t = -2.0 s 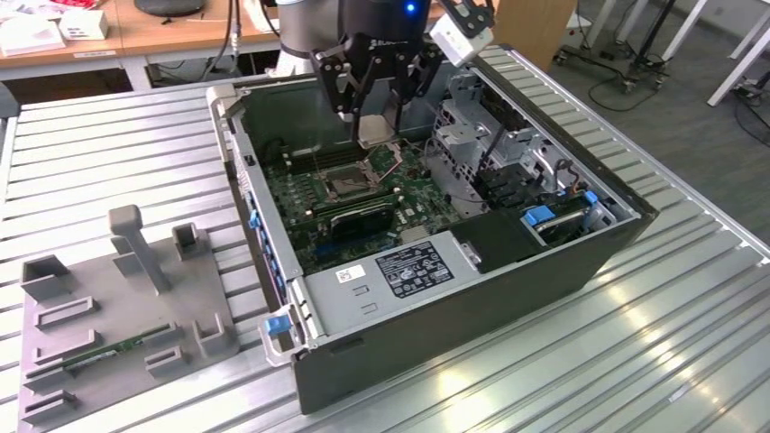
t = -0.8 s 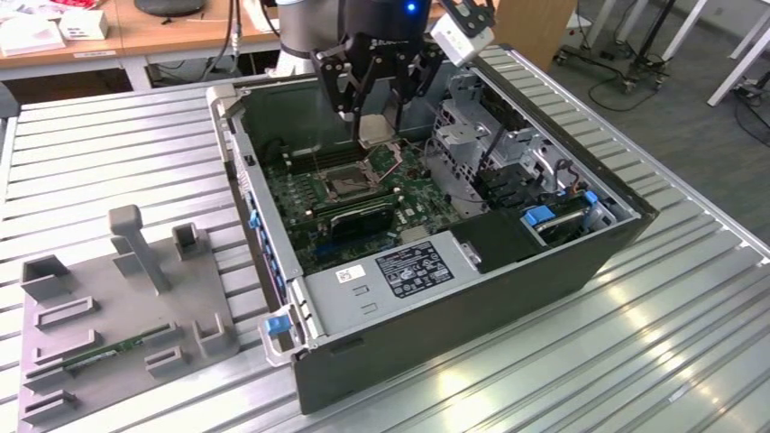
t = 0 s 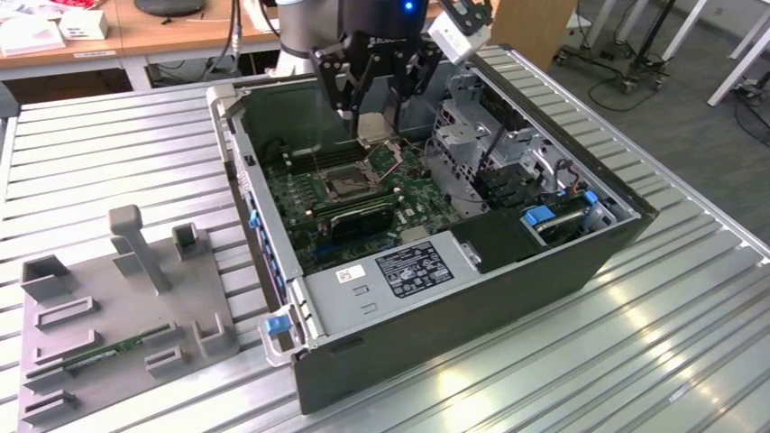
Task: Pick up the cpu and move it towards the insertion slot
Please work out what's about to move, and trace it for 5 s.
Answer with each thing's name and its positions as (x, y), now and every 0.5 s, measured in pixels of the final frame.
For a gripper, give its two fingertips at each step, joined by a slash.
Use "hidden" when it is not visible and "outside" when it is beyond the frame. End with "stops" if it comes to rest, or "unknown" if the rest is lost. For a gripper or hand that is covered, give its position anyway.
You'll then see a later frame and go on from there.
silver square CPU: (374, 129) (373, 127) (372, 126) (371, 125) (370, 124) (369, 123) (369, 121) (367, 120) (365, 118) stops
gripper: (428, 187)/(397, 195) (427, 185)/(396, 193) (425, 184)/(395, 192) (424, 182)/(394, 190) (423, 181)/(393, 189) (422, 179)/(392, 188) (421, 178)/(391, 186) (420, 177)/(390, 185) (419, 175)/(389, 183) stops

